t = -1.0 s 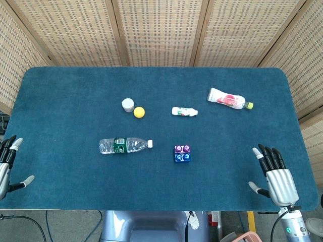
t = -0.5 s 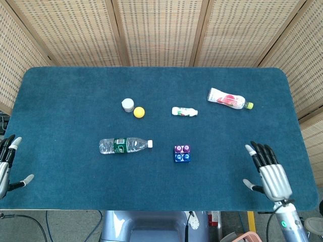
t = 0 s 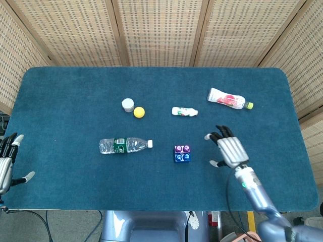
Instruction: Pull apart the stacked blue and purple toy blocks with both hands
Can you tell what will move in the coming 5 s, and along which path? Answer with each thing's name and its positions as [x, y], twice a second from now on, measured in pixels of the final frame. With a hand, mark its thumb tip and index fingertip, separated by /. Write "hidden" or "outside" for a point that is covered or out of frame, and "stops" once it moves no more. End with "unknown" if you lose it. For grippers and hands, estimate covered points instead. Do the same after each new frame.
blue toy block: [182, 154] [182, 154] [182, 154] [181, 155] [167, 146] [144, 134] [135, 133] [134, 136] [133, 135] [133, 135] [128, 133]
purple toy block: [182, 149] [182, 149] [182, 149] [181, 150] [170, 141] [151, 127] [143, 127] [142, 129] [141, 129] [141, 129] [144, 127]
left robot hand: [34, 172]/[23, 136] [34, 172]/[23, 135] [34, 172]/[23, 135] [34, 172]/[24, 135] [42, 169]/[33, 132] [76, 157]/[75, 117] [102, 150]/[106, 111] [117, 148]/[125, 112] [123, 148]/[132, 119] [129, 146]/[131, 123] [126, 143]/[126, 122]
right robot hand: [210, 162]/[205, 138] [182, 154]/[180, 141] [182, 154]/[180, 142] [181, 153]/[180, 145] [169, 144]/[169, 135] [151, 131]/[152, 122] [144, 130]/[145, 121] [142, 132]/[143, 124] [141, 132]/[143, 124] [141, 133]/[143, 124] [145, 130]/[147, 122]

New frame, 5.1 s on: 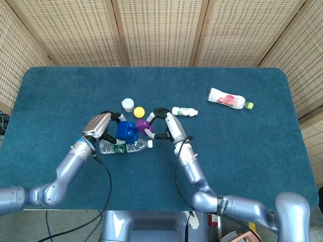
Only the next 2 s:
blue toy block: [127, 132] [96, 124] [81, 125] [77, 131] [74, 133]
purple toy block: [144, 127] [159, 127] [171, 138] [159, 145] [159, 145]
left robot hand: [125, 142]/[125, 122] [94, 134]/[93, 113] [79, 134]/[78, 110] [70, 140]/[63, 102] [39, 161]/[21, 124]
right robot hand: [145, 130]/[147, 122] [160, 130]/[162, 122] [177, 141]/[175, 128] [193, 149]/[188, 115] [227, 157]/[226, 123]

